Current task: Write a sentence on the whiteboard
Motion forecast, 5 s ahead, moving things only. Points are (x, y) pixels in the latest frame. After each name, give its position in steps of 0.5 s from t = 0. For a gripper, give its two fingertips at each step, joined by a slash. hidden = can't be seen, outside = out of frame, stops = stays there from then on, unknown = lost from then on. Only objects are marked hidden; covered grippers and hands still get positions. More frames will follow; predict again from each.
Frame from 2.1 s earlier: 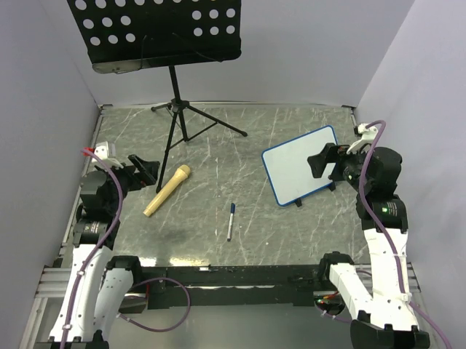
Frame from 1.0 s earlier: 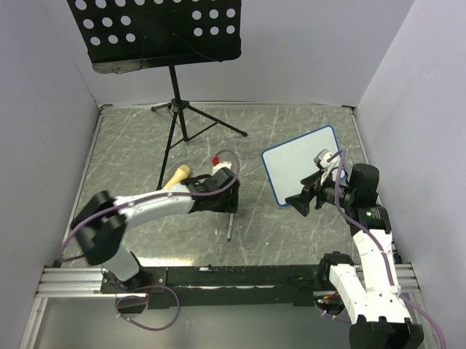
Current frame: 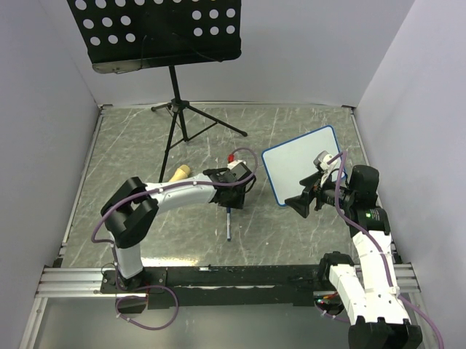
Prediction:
white marker pen: (229, 223) (229, 223) (226, 221) (235, 211) (245, 202) (247, 199) (249, 193) (252, 203) (252, 204) (251, 207) (250, 208)
blue marker cap: (229, 208) (229, 208) (229, 207) (236, 196) (242, 186) (241, 182) (239, 178) (241, 190) (241, 191) (218, 183) (190, 172)
robot's left gripper: (229, 204)/(238, 206) (224, 206)/(230, 207) (228, 207)/(229, 207) (236, 193)/(236, 193) (241, 181)/(242, 181) (239, 179)/(240, 179) (212, 179)/(227, 176) (229, 195)/(236, 207) (242, 192)/(247, 200) (246, 193)/(246, 193) (195, 173)/(196, 173)
robot's right gripper: (285, 200)/(299, 182) (285, 200)/(299, 182) (284, 202)/(297, 184) (261, 213)/(267, 196) (243, 205)/(253, 196) (243, 200)/(243, 200) (248, 198)/(248, 197) (249, 209)/(248, 208) (249, 210)/(248, 209) (249, 211)/(248, 209) (247, 215)/(247, 213)

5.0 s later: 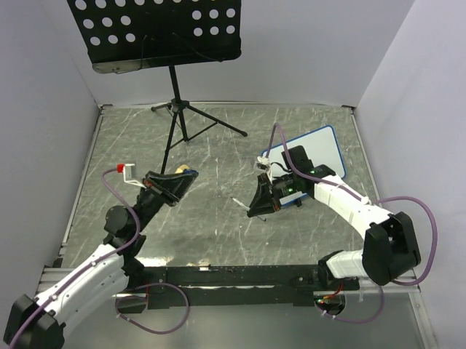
white marker pen: (249, 209) (257, 196) (258, 196) (258, 197) (257, 200) (256, 206) (256, 206) (256, 206) (247, 201) (240, 179) (240, 171)
blue marker cap: (190, 172) hidden hidden hidden (192, 208) (192, 208) (192, 208) (192, 208) (192, 208) hidden hidden
robot's left gripper: (196, 172)/(196, 172) (192, 209)/(192, 209) (182, 219)/(183, 218) (176, 219)/(185, 212) (201, 195)/(211, 199) (242, 195)/(246, 211) (250, 197)/(252, 202) (253, 200)/(253, 200) (235, 192)/(235, 193) (223, 173)/(223, 173) (230, 170)/(231, 170)
robot's right gripper: (247, 214)/(247, 213) (255, 202)/(255, 200) (256, 200)/(256, 199) (256, 200)/(257, 199) (255, 206)/(254, 205) (254, 211)/(254, 210) (254, 212)/(254, 210) (254, 212)/(254, 211) (256, 214)/(254, 194) (246, 184)/(244, 170) (235, 164)/(234, 155)

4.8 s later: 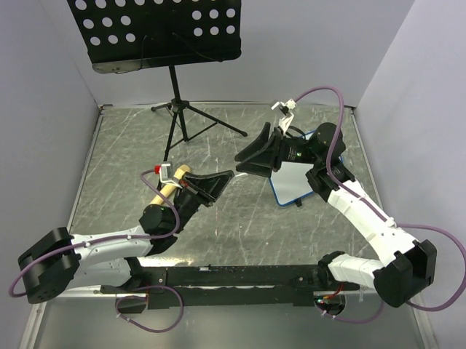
white marker pen: (242, 174) (235, 166) (239, 159) (241, 159) (242, 159) (242, 159) (257, 156) (296, 154) (301, 162) (304, 166) (304, 166)
robot's left gripper: (232, 172)/(232, 172) (219, 166)/(219, 166) (223, 160)/(223, 160) (226, 158)/(226, 158) (226, 158)/(226, 158) (227, 158)/(227, 158) (219, 154)/(220, 161) (222, 163)/(235, 165) (251, 182)/(263, 188) (269, 169)/(277, 173) (274, 173)/(274, 173)
robot's right gripper: (236, 166)/(234, 157) (241, 155)/(242, 147) (240, 161)/(237, 153) (238, 159)/(236, 155) (237, 159)/(236, 157) (236, 159)/(236, 158) (246, 154)/(246, 153) (297, 154)/(298, 153) (303, 164)/(304, 162) stops

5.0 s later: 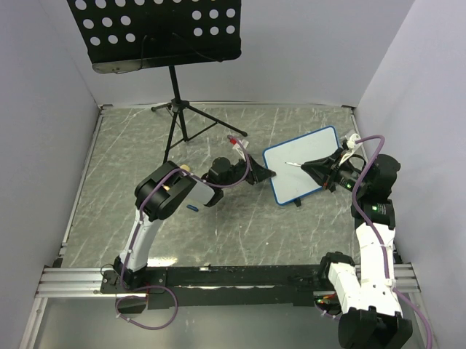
white marker pen: (304, 166) (303, 168) (299, 173) (286, 181) (280, 186) (289, 182) (295, 177) stops
blue-framed whiteboard: (304, 165) (299, 154) (282, 148) (252, 177) (238, 194) (259, 177) (286, 158) (297, 164) (301, 160) stops
robot's left gripper: (274, 173)/(274, 173) (271, 163)/(272, 163) (247, 160)/(247, 160) (212, 195)/(212, 195) (205, 210)/(205, 210) (223, 186)/(223, 186) (259, 165)/(259, 165) (268, 166)/(268, 166) (274, 168)/(274, 168) (274, 169)/(279, 171) (276, 168)/(282, 168)
robot's right gripper: (303, 164)/(304, 163) (303, 165)/(305, 164) (299, 172)/(300, 170) (280, 185)/(280, 182) (278, 186)/(278, 184) (290, 180)/(291, 178) (298, 175)/(298, 172) stops

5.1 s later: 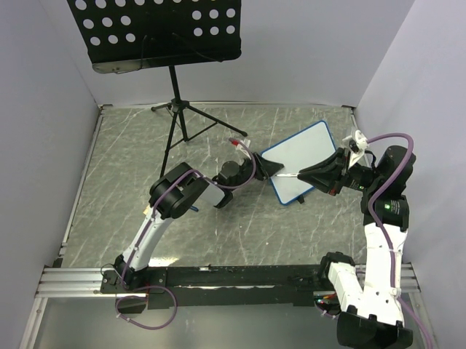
white marker pen: (298, 175) (299, 175) (299, 177) (299, 179) (276, 194) (267, 191) (268, 188) (271, 185) (269, 183) stops
blue-framed whiteboard: (301, 162) (303, 165) (307, 160) (292, 155) (253, 173) (236, 190) (237, 195) (241, 199) (241, 199) (240, 198) (240, 192)
robot's left gripper: (279, 165)/(283, 166) (282, 165)/(282, 165) (284, 159)/(284, 159) (269, 155)/(270, 155) (223, 176)/(223, 177) (210, 196)/(210, 196) (210, 197)/(211, 197) (217, 199)/(217, 199) (216, 198)/(216, 199) (216, 197)/(216, 198) (215, 193)/(215, 193)
robot's right gripper: (299, 173)/(299, 171) (300, 174)/(300, 172) (301, 174)/(302, 172) (303, 174)/(304, 172) (272, 197)/(272, 194) (265, 191)/(265, 188) (265, 187)/(266, 184) (269, 185)/(269, 182) (265, 183)/(266, 181) stops

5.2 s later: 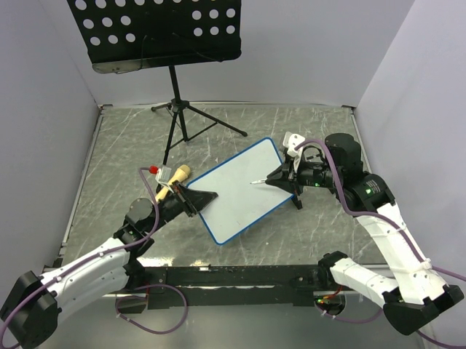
white marker pen: (269, 181) (269, 181) (267, 182) (265, 184) (261, 188) stops
robot's right gripper: (266, 180)/(267, 177) (266, 180)/(267, 178) (265, 181)/(266, 178) (263, 183)/(264, 180) (258, 188)/(258, 185) (258, 188)/(258, 185) (258, 188)/(258, 185) (258, 187)/(258, 185) (258, 186)/(259, 184) (259, 184)/(259, 181) (255, 187)/(255, 184)

